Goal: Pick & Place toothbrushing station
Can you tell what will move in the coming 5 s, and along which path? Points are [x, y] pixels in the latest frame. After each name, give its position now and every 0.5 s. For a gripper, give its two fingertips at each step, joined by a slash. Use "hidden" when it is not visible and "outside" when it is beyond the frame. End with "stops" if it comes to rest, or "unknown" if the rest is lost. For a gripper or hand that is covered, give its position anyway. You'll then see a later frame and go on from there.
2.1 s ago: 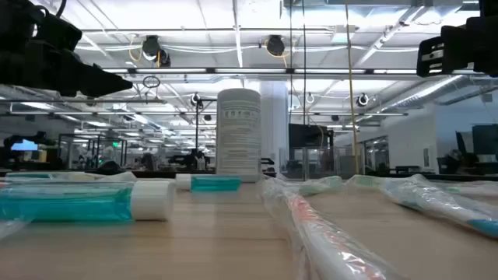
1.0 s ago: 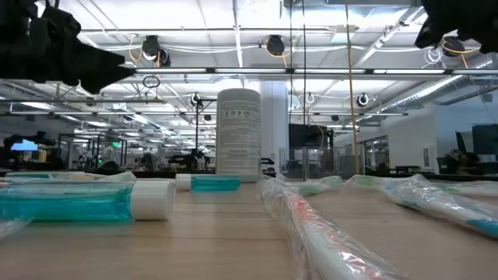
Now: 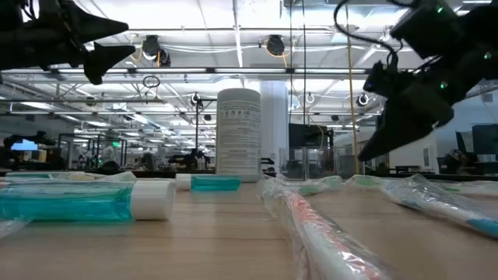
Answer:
wrapped green toothbrush: [416, 186] [416, 186] [408, 182] [377, 145] [343, 103] [342, 123] [348, 143] [347, 148] [342, 149] stops
robot's left gripper: [136, 48]/[128, 27] [141, 60]/[135, 38] [144, 67]/[138, 45] [144, 67]/[138, 45] [144, 68]/[138, 45] [143, 71]/[141, 50] [143, 73]/[141, 52] [143, 76]/[141, 53] [143, 60]/[134, 32] [159, 71]/[158, 46] [140, 133]/[114, 137]
robot's right gripper: [363, 160]/[362, 160] [367, 187]/[366, 186] [354, 186]/[353, 185] [315, 102]/[316, 103] [324, 72]/[324, 72] [321, 90]/[322, 90] [329, 107]/[331, 107] [344, 114]/[349, 113] [347, 82]/[355, 79] [333, 95]/[339, 93] [333, 99]/[339, 97]

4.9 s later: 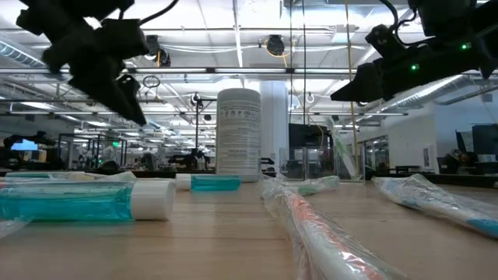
wrapped orange toothbrush: [80, 177] [80, 177] [80, 177] [84, 178] [150, 134] [264, 45] [298, 56] [294, 111] [288, 134] [288, 141] [297, 141]
robot's left gripper: [144, 126]/[129, 122] [129, 163]/[94, 172] [129, 179]/[98, 186] [115, 193]/[95, 198] [143, 159]/[142, 160] outside [289, 30]/[290, 30] [293, 87]/[293, 86] [287, 106]/[290, 106] [284, 123]/[294, 123] [257, 112]/[268, 114]

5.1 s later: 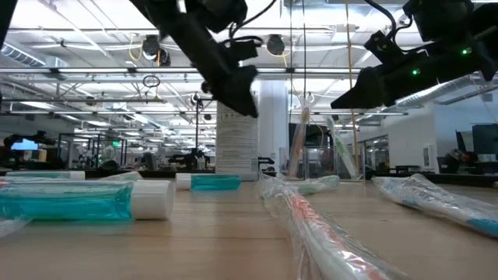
small blue mouthwash bottle: [208, 183] [211, 183] [216, 183] [227, 170] [254, 139] [282, 105] [288, 97] [292, 103] [314, 119] [331, 98] [323, 123]
robot's left gripper: [246, 115]/[255, 117] [193, 165]/[194, 166] [186, 188]/[185, 190] [200, 183]/[200, 185] [235, 145]/[232, 148] [269, 89]/[261, 100] [278, 75]/[270, 86] [281, 69]/[267, 91] [246, 64]/[237, 80] [200, 18]/[196, 22] [191, 12]/[189, 15]
robot's right gripper: [333, 106]/[338, 105] [334, 107]/[339, 107] [334, 107]/[339, 107] [328, 98]/[329, 102] [300, 102]/[295, 108] [274, 90]/[277, 108] [271, 85]/[273, 101] [273, 94]/[274, 102] [310, 123]/[311, 125] [322, 99]/[327, 101] [315, 124]/[321, 125]

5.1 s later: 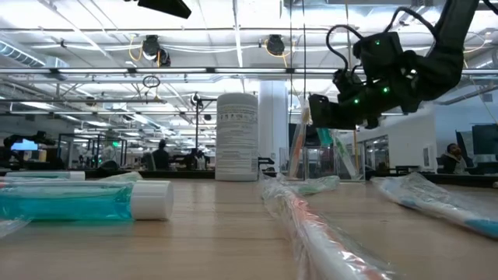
small blue mouthwash bottle: [321, 128] [323, 141] [325, 154] [325, 159] [322, 159] stops
wrapped blue toothbrush: hidden hidden hidden hidden hidden hidden hidden [493, 187] [493, 188] [474, 169] [406, 126]
robot's left gripper: [191, 13]/[189, 15] [189, 20]/[187, 23] [189, 20]/[187, 23] [188, 22]/[186, 24] [182, 30]/[181, 31] [168, 47]/[165, 44] [167, 48]/[165, 45] [171, 56]/[167, 55] [175, 63]/[170, 62] stops
robot's right gripper: [315, 125]/[322, 126] [319, 139]/[325, 140] [321, 140]/[330, 140] [316, 140]/[325, 140] [318, 111]/[327, 112] [339, 112]/[343, 114] [495, 146]/outside outside outside [491, 179]/[493, 180] [350, 90]/[350, 90]

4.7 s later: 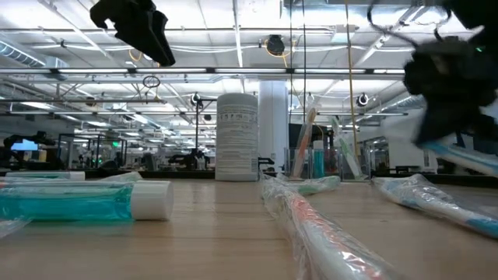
wrapped green toothbrush: [346, 149] [346, 149] [349, 149] [355, 148] stops
wrapped orange toothbrush: [305, 141] [305, 141] [308, 141] [314, 141] stops
small blue mouthwash bottle: [318, 159] [318, 159] [320, 159] [335, 160] stops
wrapped blue toothbrush: [461, 156] [370, 106] [362, 126] [370, 140] [364, 144] stops
clear plastic holder: [327, 164] [327, 164] [330, 164] [337, 164] stops
robot's left gripper: [174, 64]/[168, 65] [176, 63]/[170, 63] [177, 63]/[171, 63] [180, 59]/[175, 60] [186, 54]/[183, 52] [184, 56]/[186, 50] [196, 77]/[200, 71] [209, 125]/[210, 123] [174, 125]/[165, 118] [155, 144]/[124, 130] [106, 153]/[54, 134]
robot's right gripper: [418, 142]/[418, 142] [346, 79]/[347, 79] [359, 105]/[361, 105] [367, 131]/[369, 130] [360, 113]/[371, 114] [347, 80]/[354, 83] [347, 68]/[354, 73] [342, 62]/[347, 69] [347, 43]/[340, 54] [344, 46]/[337, 61] [348, 23]/[341, 39]

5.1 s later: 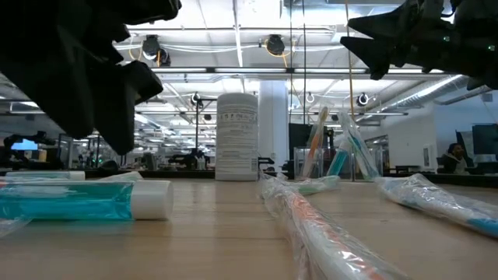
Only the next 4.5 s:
small blue mouthwash bottle: [82, 201] [82, 201] [110, 197] [263, 107] [305, 49] [306, 43] [314, 85] [324, 136] [332, 178] [331, 179]
robot's left gripper: [121, 152]/[77, 136] [106, 224]/[36, 238] [129, 209]/[104, 211] [281, 105]/[288, 100] [305, 46]/[315, 37] [306, 50]/[315, 41] [306, 50]/[315, 41] [305, 51]/[314, 42] [294, 95]/[302, 90] [285, 113]/[291, 110]
robot's right gripper: [348, 23]/[341, 39] [349, 19]/[342, 36] [350, 18]/[342, 35] [336, 46]/[328, 58] [332, 18]/[326, 36] [316, 25]/[313, 43] [301, 25]/[301, 37] [300, 30]/[300, 39] [296, 85]/[297, 90] [340, 165]/[346, 162]

